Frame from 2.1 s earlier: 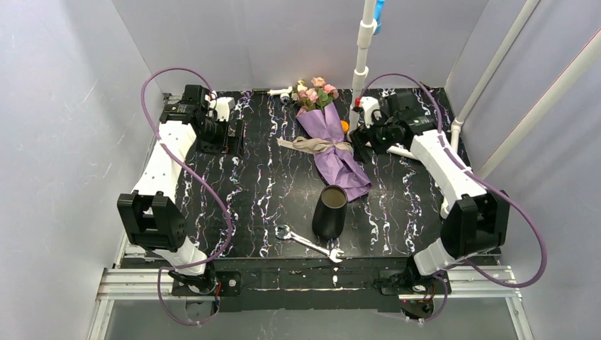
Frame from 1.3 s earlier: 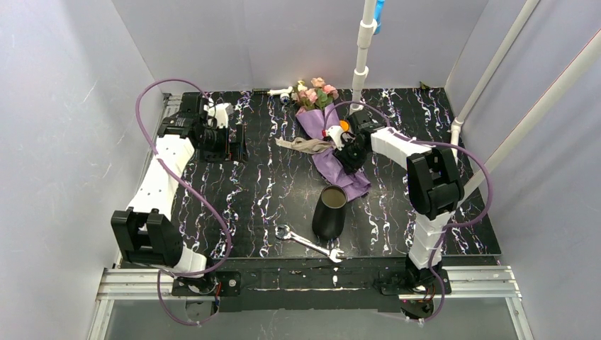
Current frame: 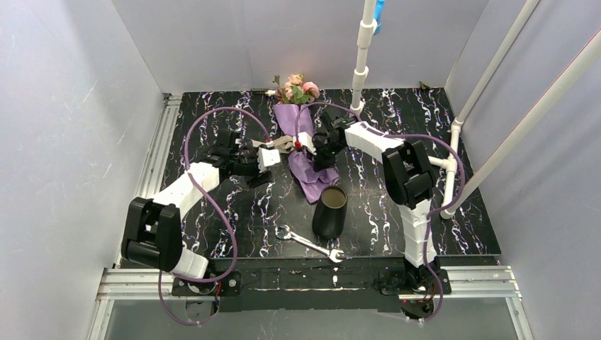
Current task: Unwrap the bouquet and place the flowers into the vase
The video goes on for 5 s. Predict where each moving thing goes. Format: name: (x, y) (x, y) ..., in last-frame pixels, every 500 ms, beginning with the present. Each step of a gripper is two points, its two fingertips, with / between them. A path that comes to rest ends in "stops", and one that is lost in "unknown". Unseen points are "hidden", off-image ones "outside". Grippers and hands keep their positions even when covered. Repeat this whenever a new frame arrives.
bouquet in purple wrapping: (304, 137) (304, 138) (295, 136) (278, 141) (274, 146) stops
beige ribbon: (280, 145) (286, 151) (285, 154) (277, 158) (270, 170) stops
small white plastic fitting: (279, 94) (278, 94) hidden (267, 102) stops
robot's left gripper: (269, 166)/(272, 180) (267, 167)/(270, 181) (266, 163)/(270, 178) (269, 163)/(272, 176) (272, 151)/(277, 162) (280, 149)/(285, 158) (277, 157)/(277, 158) (269, 141)/(269, 142) (270, 145)/(274, 153) (282, 160)/(285, 168) (281, 162)/(283, 168)
robot's right gripper: (315, 170)/(315, 170) (324, 173)/(324, 173) (318, 171)/(318, 171) (311, 169)/(307, 154) (307, 155)/(309, 140) (303, 155)/(307, 142) (306, 154)/(307, 150) stops

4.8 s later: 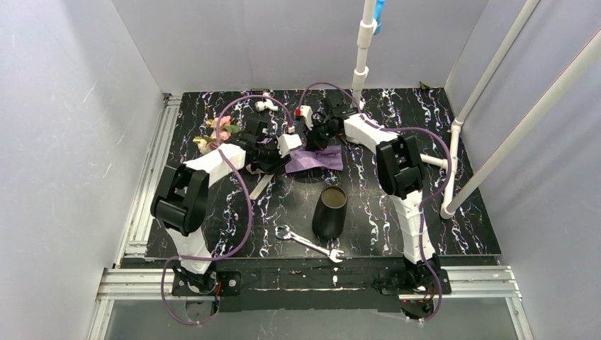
bouquet in purple wrapping: (269, 147) (269, 146) (269, 143) (269, 140) (269, 137) (270, 133) (272, 136) stops
beige ribbon: (269, 167) (269, 165) (271, 150) (265, 126) (249, 100) (248, 118) (251, 168) (248, 171) (250, 170) (249, 159) (246, 145)
robot's left gripper: (280, 160)/(283, 169) (282, 163)/(282, 164) (275, 125)/(275, 126) (242, 77)/(243, 78) (200, 32)/(201, 32) (211, 88)/(212, 88) (247, 125)/(258, 141) (279, 124)/(290, 131) (287, 130)/(298, 135) (295, 129)/(295, 129) (248, 61)/(249, 61)

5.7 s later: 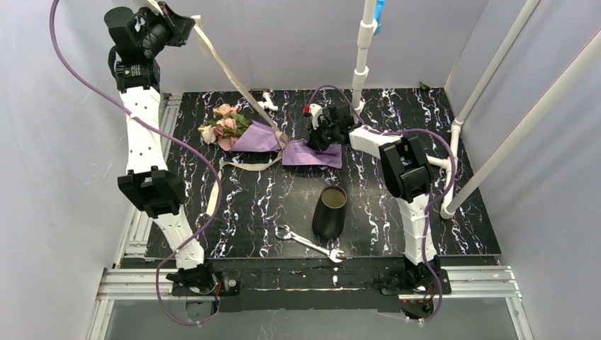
beige ribbon: (242, 127) (243, 143) (244, 158) stops
robot's left gripper: (193, 19)/(194, 19) (200, 39)/(204, 39) (240, 103)/(251, 108) (277, 134)/(283, 143) (280, 146)/(285, 156) (278, 152)/(278, 152) (279, 136)/(282, 140) (275, 148)/(282, 155) (280, 145)/(281, 146) (273, 164)/(274, 164) (271, 155)/(272, 155)
robot's right gripper: (308, 146)/(308, 146) (304, 152)/(314, 141) (296, 146)/(307, 135) (296, 159)/(304, 146) (299, 156)/(302, 151) stops

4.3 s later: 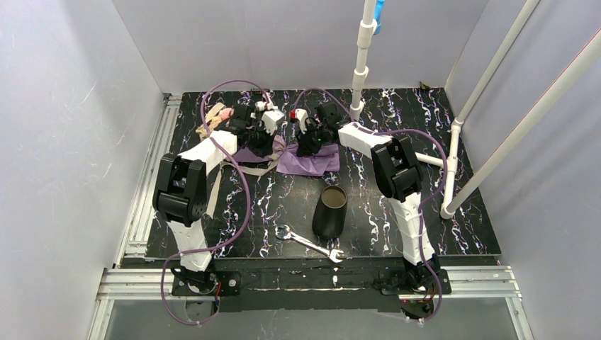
bouquet in purple wrapping: (270, 146) (270, 143) (271, 145) (271, 145) (273, 147) (273, 147) (274, 145) (276, 139) stops
robot's left gripper: (272, 152)/(273, 153) (277, 135)/(278, 135) (273, 162)/(273, 163) (267, 167)/(269, 170) (265, 116)/(269, 126) (271, 131)/(273, 141) (278, 124)/(279, 124) (257, 98)/(258, 98) (269, 106)/(276, 120) (276, 116)/(277, 117) (274, 112)/(275, 113)

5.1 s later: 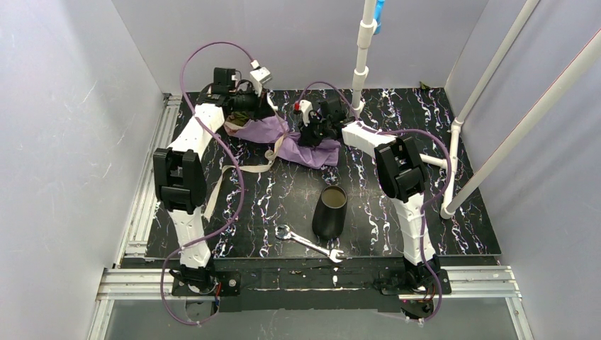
robot's left gripper: (275, 112)/(275, 113) (256, 102)/(268, 109) (270, 148)/(279, 162) (277, 162)/(278, 163) (282, 117)/(283, 118) (265, 149)/(265, 150) (264, 102)/(270, 115) (278, 114)/(283, 127) (286, 117)/(290, 131) (286, 122)/(290, 136) (289, 122)/(289, 122)

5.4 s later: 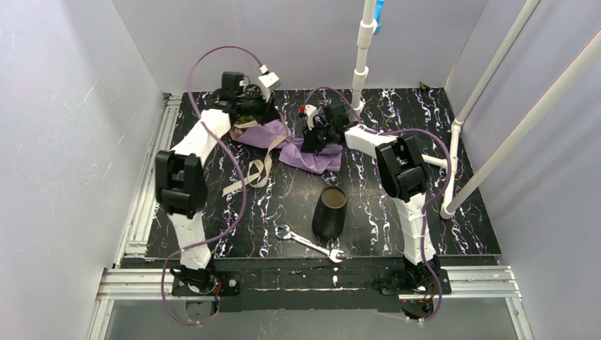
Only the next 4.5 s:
bouquet in purple wrapping: (276, 138) (274, 143) (274, 145) (274, 145) (274, 147) stops
beige ribbon: (256, 158) (253, 166) (254, 166) (252, 165) (250, 163) (253, 171) (251, 169) stops
robot's left gripper: (280, 115)/(281, 115) (252, 147)/(253, 149) (280, 123)/(284, 136) (284, 141)/(287, 150) (271, 150)/(272, 151) (268, 139)/(270, 148) (286, 139)/(287, 149) (279, 147)/(281, 157) (281, 151)/(281, 157) (285, 146)/(285, 147)

